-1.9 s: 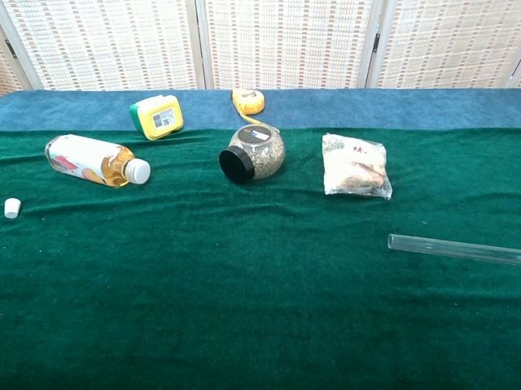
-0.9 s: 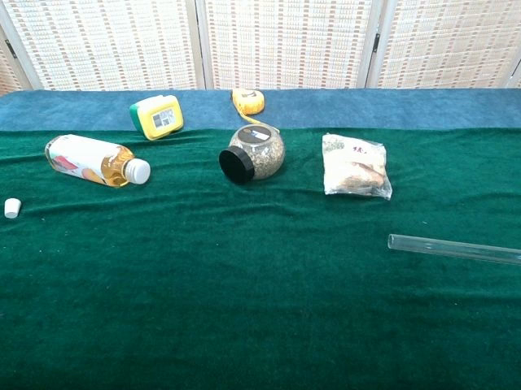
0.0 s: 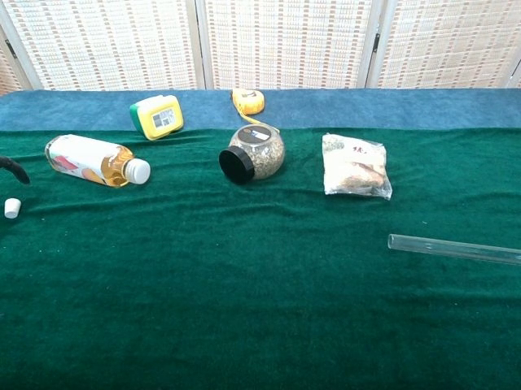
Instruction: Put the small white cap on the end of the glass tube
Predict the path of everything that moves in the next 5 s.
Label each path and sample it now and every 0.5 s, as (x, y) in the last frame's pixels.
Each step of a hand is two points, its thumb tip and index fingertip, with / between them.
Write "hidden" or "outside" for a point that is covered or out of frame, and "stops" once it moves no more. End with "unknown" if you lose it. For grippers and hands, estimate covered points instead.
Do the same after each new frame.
small white cap: (12, 208) (12, 208) (9, 212) (6, 216) (1, 223) stops
left robot hand: (0, 218)/(27, 182) (0, 223)/(21, 193) (0, 223)/(18, 200) (0, 223)/(12, 207) (0, 226)/(0, 213) outside (0, 221)/(2, 193) (0, 225)/(6, 205) (0, 224)/(4, 210) stops

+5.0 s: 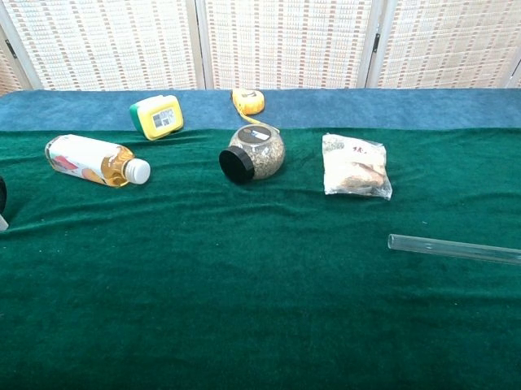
small white cap: (1, 223) (2, 213) (9, 195) (8, 200) (8, 209) (9, 213) (8, 214) (8, 216) (7, 209) (26, 159) (57, 108)
clear glass tube: (459, 249) (459, 249) (459, 249) (459, 249) (459, 249) (459, 249) (458, 249) (456, 249) (449, 245) (419, 196) (340, 180)
left robot hand: (0, 222)/(1, 213) (0, 211)/(3, 202) (1, 196)/(12, 186) (0, 201)/(11, 191) (0, 210)/(11, 199) (1, 214)/(12, 203) (0, 216)/(11, 205) (1, 217)/(11, 207) (0, 210)/(11, 200) (16, 159)/(26, 148) (47, 108)/(57, 97)
right robot hand: outside outside outside outside (507, 250)/(496, 231) (500, 257)/(489, 239) (486, 260)/(476, 243) (479, 261)/(470, 243) (473, 253)/(465, 238) (440, 208)/(433, 189) (359, 198)/(354, 178)

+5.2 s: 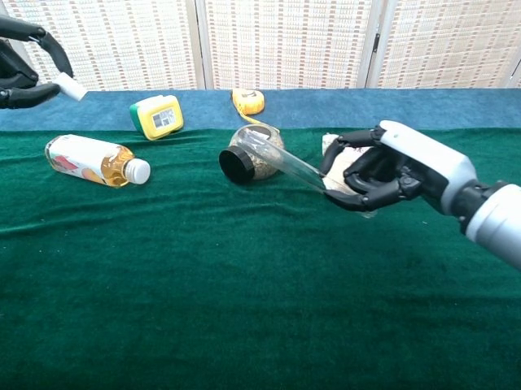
small white cap: (70, 87) (111, 78) (147, 86) (158, 91) (163, 96) (168, 98) (170, 101) (168, 116) (209, 158) (247, 235) (249, 225)
clear glass tube: (308, 173) (279, 154) (257, 154) (249, 155) (243, 154) (239, 154) (237, 157) (242, 163) (285, 182) (317, 232) (317, 220)
left robot hand: (59, 88)/(69, 76) (99, 80)/(108, 67) (135, 89)/(145, 74) (147, 95)/(155, 78) (151, 98)/(160, 83) (157, 100)/(166, 85) (159, 103)/(169, 89) (153, 119)/(174, 77) (106, 128)/(126, 37) (76, 132)/(93, 43) (54, 139)/(74, 63)
right robot hand: (326, 193)/(322, 173) (296, 176)/(296, 158) (273, 176)/(274, 159) (265, 176)/(266, 160) (260, 175)/(260, 158) (253, 173)/(254, 158) (249, 174)/(250, 158) (253, 179)/(254, 163) (296, 193)/(294, 176) (331, 238)/(326, 224) (355, 212)/(336, 186)

